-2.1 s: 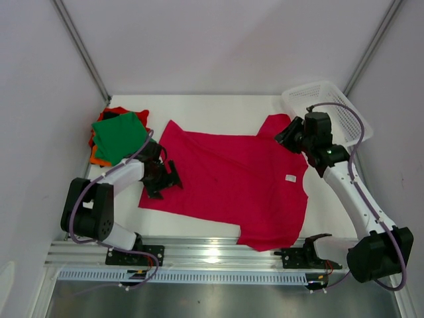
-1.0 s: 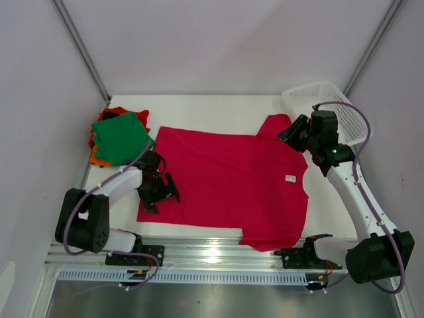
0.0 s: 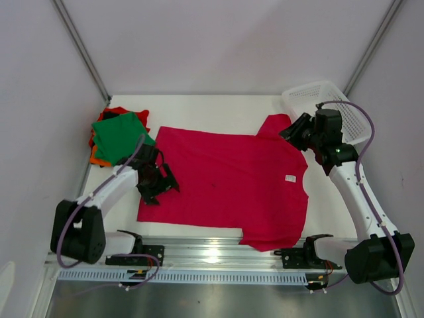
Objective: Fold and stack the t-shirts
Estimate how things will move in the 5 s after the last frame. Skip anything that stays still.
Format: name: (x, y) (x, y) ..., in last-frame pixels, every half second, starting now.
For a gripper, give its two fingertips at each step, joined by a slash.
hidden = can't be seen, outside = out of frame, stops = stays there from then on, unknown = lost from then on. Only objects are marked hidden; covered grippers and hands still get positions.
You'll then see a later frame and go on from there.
robot's left gripper: (160, 204)/(179, 192) (164, 212)/(182, 201) (169, 225)/(187, 213) (160, 227)/(179, 215) (157, 206)/(176, 195) (165, 170)/(184, 160) (163, 178)/(183, 168) (160, 177)/(180, 166) (163, 177)/(183, 167) (163, 176)/(183, 167) (160, 177)/(180, 168)
robot's right gripper: (280, 133)/(284, 136) (281, 133)/(285, 136) (283, 132)/(287, 135) (284, 132)/(287, 135) (285, 131)/(289, 134) (280, 127)/(284, 130) (281, 129)/(283, 133) (268, 116)/(270, 120) (266, 116)/(267, 121) (268, 108)/(269, 112) (268, 120)/(269, 124)

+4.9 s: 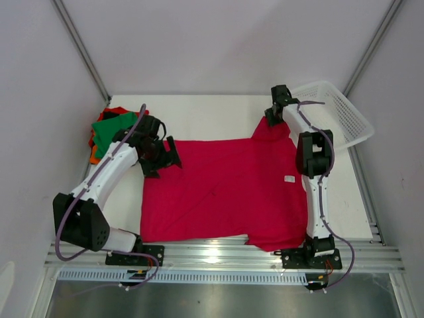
white perforated plastic basket: (328, 117) (329, 117) (328, 115) (328, 113) (330, 112) (329, 111) (331, 111) stops
robot's left gripper: (160, 176)/(181, 167) (157, 179)/(178, 169) (157, 179)/(178, 170) (154, 185)/(175, 175) (155, 190)/(176, 180) (157, 194)/(177, 184) (157, 194)/(177, 184) (156, 199)/(176, 188) stops
robot's right gripper: (268, 119)/(269, 123) (266, 118)/(267, 123) (265, 117)/(266, 121) (275, 111)/(277, 115) (273, 112)/(275, 115) (249, 105)/(253, 107) (267, 109)/(271, 112) (288, 116)/(291, 119) (275, 106)/(279, 108) (260, 111)/(264, 114) (260, 124)/(264, 126)

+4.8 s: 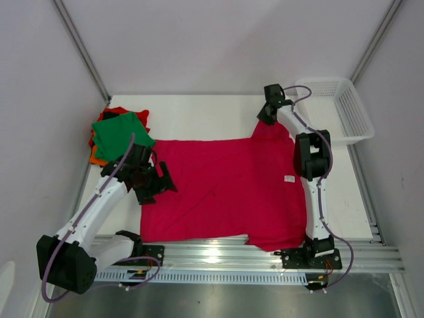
robot's right gripper: (261, 120)/(264, 122) (260, 124)/(263, 126) (264, 127)/(264, 127) (266, 125)/(266, 125) (267, 115)/(267, 115) (270, 109)/(273, 111) (271, 117)/(274, 119) (275, 115)/(277, 118) (275, 116)/(275, 116) (276, 118)/(276, 118) (276, 111)/(276, 112)

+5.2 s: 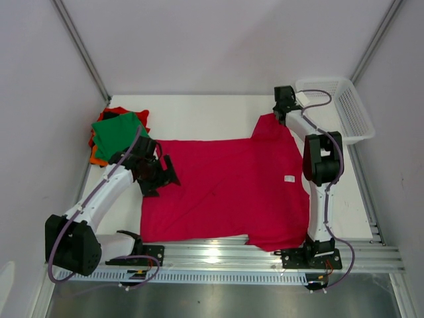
robot's right gripper: (281, 111)/(284, 114) (283, 115)/(286, 118) (283, 113)/(285, 116) (280, 112)/(282, 115) (279, 113)/(279, 113) (273, 104)/(283, 118) (275, 105)/(284, 121) (278, 82)/(287, 99) (276, 110)/(282, 119) (276, 115)/(282, 125) (278, 113)/(281, 119)

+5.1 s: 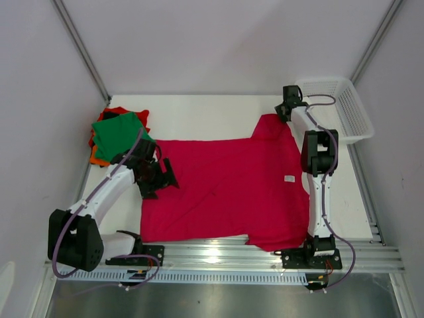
robot's left gripper: (158, 197)/(178, 187) (157, 196)/(176, 186) (156, 197)/(175, 187) (155, 205)/(174, 195) (155, 205)/(174, 195) (157, 197)/(175, 187) (157, 181)/(176, 171) (147, 144)/(168, 139) (154, 160)/(172, 154) (170, 159)/(183, 146) (168, 143)/(174, 125)
robot's right gripper: (278, 113)/(281, 118) (279, 116)/(279, 116) (279, 121)/(279, 121) (281, 112)/(281, 112) (284, 112)/(284, 112) (287, 124)/(287, 124) (288, 136)/(288, 136) (290, 140)/(290, 140) (291, 146)/(291, 146) stops

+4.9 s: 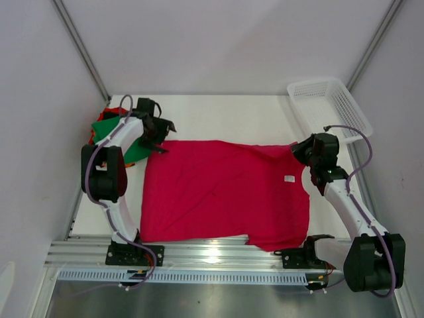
robot's left gripper: (169, 150)/(175, 133) (164, 134)/(169, 117) (161, 144)/(167, 128) (165, 148)/(172, 133) (163, 151)/(172, 136) (157, 141)/(165, 125) (155, 146)/(164, 131) (156, 148)/(165, 134) (159, 147)/(167, 134) (160, 150)/(168, 137) (162, 150)/(169, 138)
robot's right gripper: (292, 146)/(292, 146) (292, 150)/(292, 150) (292, 151)/(292, 151) (292, 151)/(292, 151) (294, 151)/(294, 151) (298, 153)/(298, 153) (300, 152)/(300, 152) (301, 152)/(301, 152) (301, 151)/(301, 151) (304, 146)/(304, 146) (306, 143)/(306, 143)

